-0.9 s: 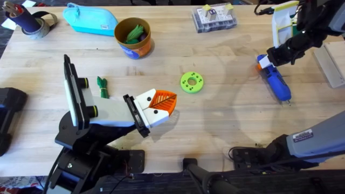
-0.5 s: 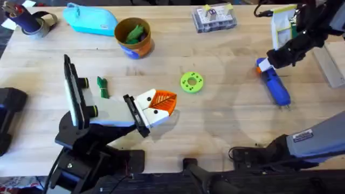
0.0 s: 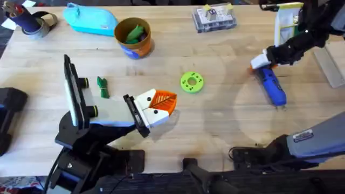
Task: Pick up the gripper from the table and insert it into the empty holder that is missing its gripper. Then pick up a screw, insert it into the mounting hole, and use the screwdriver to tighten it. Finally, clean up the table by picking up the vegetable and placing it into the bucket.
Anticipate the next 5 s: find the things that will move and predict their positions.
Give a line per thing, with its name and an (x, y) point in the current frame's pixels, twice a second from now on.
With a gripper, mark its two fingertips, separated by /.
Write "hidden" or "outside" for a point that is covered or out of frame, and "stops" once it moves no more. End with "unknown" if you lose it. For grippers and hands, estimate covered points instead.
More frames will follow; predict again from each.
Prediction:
blue electric screwdriver: (271, 82) (271, 82) (271, 82) (271, 82) (271, 82) (271, 82) (290, 57) (298, 37) (259, 35) (209, 35) (184, 35)
robot's right gripper: (255, 69)/(268, 67) (254, 64)/(275, 63) (257, 71)/(279, 68) (256, 77)/(275, 73) (263, 76)/(269, 75) (265, 75)/(265, 75) (276, 56)/(276, 56) (311, 18)/(311, 18) (259, 19)/(259, 19) (193, 22)/(193, 22) (156, 19)/(156, 19)

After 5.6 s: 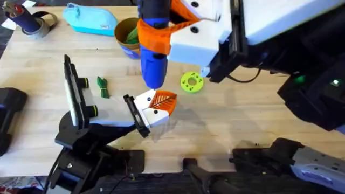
blue electric screwdriver: (154, 34) (143, 37) (141, 37) (137, 39) (136, 41) (136, 42) (136, 42) (136, 42) hidden hidden hidden
robot's right gripper: (138, 17)/(138, 17) (127, 29)/(127, 29) (126, 30)/(126, 30) (123, 37)/(123, 37) (123, 39)/(123, 39) (123, 41)/(123, 41) (123, 41)/(123, 41) (124, 43)/(124, 43) outside (198, 32)/(198, 32) (206, 63)/(210, 46)

